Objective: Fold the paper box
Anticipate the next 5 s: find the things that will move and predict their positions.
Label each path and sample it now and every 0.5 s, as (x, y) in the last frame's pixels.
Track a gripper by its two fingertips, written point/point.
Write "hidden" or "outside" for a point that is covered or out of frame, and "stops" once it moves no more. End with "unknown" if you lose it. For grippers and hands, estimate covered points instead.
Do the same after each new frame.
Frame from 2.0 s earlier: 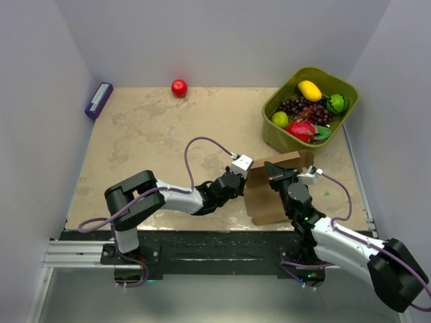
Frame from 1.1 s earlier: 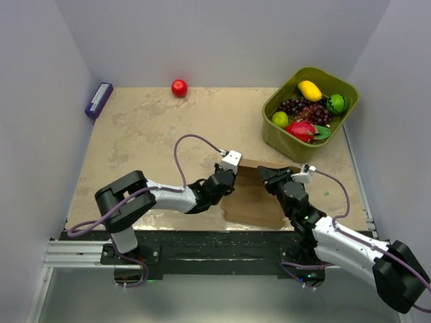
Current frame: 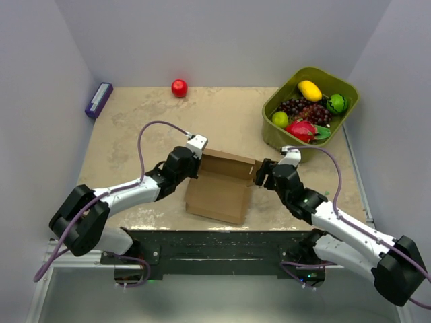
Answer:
robot's left gripper: (198, 161)/(199, 162) (199, 163)/(200, 164) (198, 161)/(200, 161) (193, 155)/(195, 156) (194, 153)/(196, 153) (183, 161)/(190, 163) (175, 160)/(197, 165) (167, 144)/(187, 147) (176, 152)/(192, 155) (178, 156)/(192, 159) (183, 155)/(194, 158)
robot's right gripper: (257, 172)/(274, 174) (261, 175)/(270, 176) (263, 175)/(263, 175) (259, 176)/(259, 176) (257, 176)/(257, 176) (250, 172)/(265, 173) (244, 162)/(258, 163) (227, 152)/(241, 154) (229, 155)/(242, 158) (232, 156)/(244, 158) (233, 157)/(244, 160)

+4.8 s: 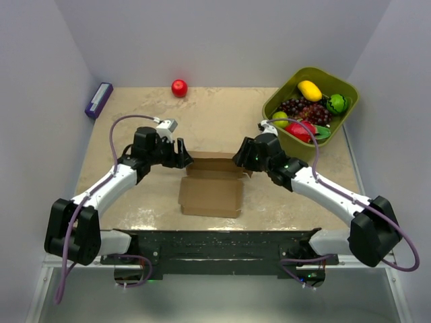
robot's left gripper: (180, 157)/(193, 160) (183, 152)/(194, 155) (185, 151)/(192, 152) (186, 150)/(191, 150) (186, 150)/(191, 150) (186, 150)/(191, 150) (187, 150)/(191, 151) (187, 150)/(191, 151) (187, 150)/(191, 151) (186, 153)/(195, 155) (187, 148)/(203, 157)
robot's right gripper: (234, 158)/(245, 161) (233, 157)/(242, 160) (232, 157)/(241, 159) (232, 159)/(239, 162) (230, 155)/(239, 160) (236, 153)/(248, 159) (233, 150)/(244, 156) (230, 147)/(239, 154) (232, 148)/(235, 152) (234, 145)/(234, 145) (234, 145)/(234, 145)

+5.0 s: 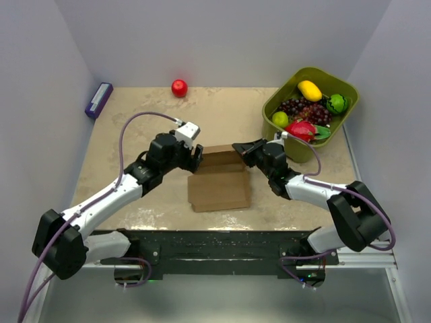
robot's left gripper: (186, 148)/(202, 157) (199, 147)/(213, 161) (197, 148)/(207, 158) (201, 149)/(207, 157) (202, 150)/(207, 156) (203, 150)/(206, 154) (203, 150)/(206, 154) (203, 150)/(206, 153) (203, 149)/(206, 153) (203, 150)/(206, 152) (203, 155)/(204, 156)
robot's right gripper: (234, 145)/(234, 145) (232, 145)/(232, 146) (232, 145)/(232, 146) (235, 146)/(239, 151) (249, 156)/(256, 161) (242, 173)/(248, 174) (243, 170)/(248, 170) (242, 167)/(244, 167) (234, 165)/(236, 165) (232, 167)/(234, 167) (235, 162)/(251, 163)

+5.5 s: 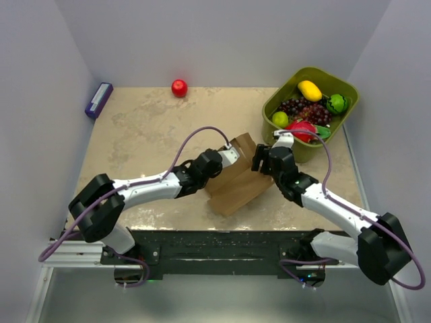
brown cardboard box: (236, 175) (228, 182) (219, 179) (217, 181) (219, 184) (222, 184) stops
robot's left gripper: (205, 159)/(205, 159) (200, 160)/(200, 160) (200, 158)/(202, 163) (207, 141)/(223, 156) (221, 184)/(232, 195) (223, 191)/(231, 198) stops
robot's right gripper: (253, 158)/(271, 159) (250, 154)/(267, 152) (251, 155)/(251, 154) (251, 160)/(251, 160) (253, 160)/(253, 160) (253, 162)/(253, 162) (249, 167)/(249, 166) (244, 172)/(251, 172) (259, 154)/(273, 157) (248, 168)/(261, 167) (244, 164)/(255, 162)

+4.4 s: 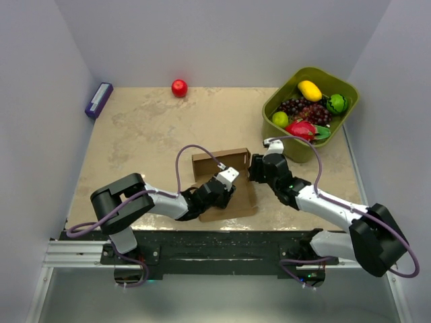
brown cardboard box: (224, 185) (224, 184) (223, 184) (218, 185) (215, 186) stops
robot's left gripper: (224, 189)/(231, 195) (224, 189)/(231, 195) (224, 189)/(230, 194) (220, 189)/(230, 197) (214, 187)/(228, 199) (199, 136)/(217, 145) (197, 137)/(212, 145) (206, 136)/(219, 144) (211, 139)/(223, 146) stops
robot's right gripper: (249, 169)/(262, 168) (244, 165)/(256, 163) (239, 162)/(252, 159) (235, 162)/(247, 158) (235, 162)/(247, 158) (235, 164)/(248, 160) (234, 164)/(246, 161) (233, 167)/(245, 164) (233, 167)/(245, 164) (236, 163)/(248, 160) (235, 161)/(246, 157)

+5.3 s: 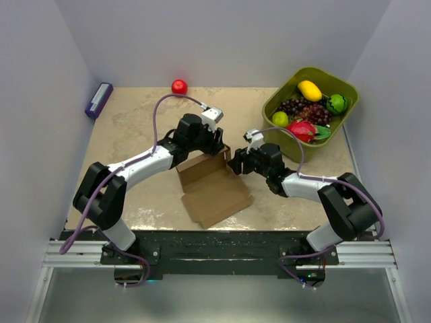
brown cardboard box: (212, 186) (208, 184) (205, 181) (203, 179) (212, 180) (212, 180) (214, 179) (221, 184) (227, 186) (230, 185) (232, 180)
robot's left gripper: (214, 141)/(224, 146) (215, 141)/(224, 146) (217, 143)/(224, 148) (218, 143)/(225, 149) (218, 147)/(224, 152) (214, 147)/(223, 155) (206, 142)/(218, 155) (214, 154)/(219, 161) (218, 158)/(222, 163) (221, 157)/(225, 163) (214, 155)/(219, 160)
robot's right gripper: (228, 162)/(238, 157) (223, 159)/(233, 154) (222, 158)/(230, 153) (221, 156)/(228, 151) (223, 151)/(226, 149) (224, 149)/(226, 148) (232, 153)/(234, 152) (238, 156)/(240, 155) (244, 154)/(245, 154) (246, 153)/(248, 153) (242, 149)/(256, 149)

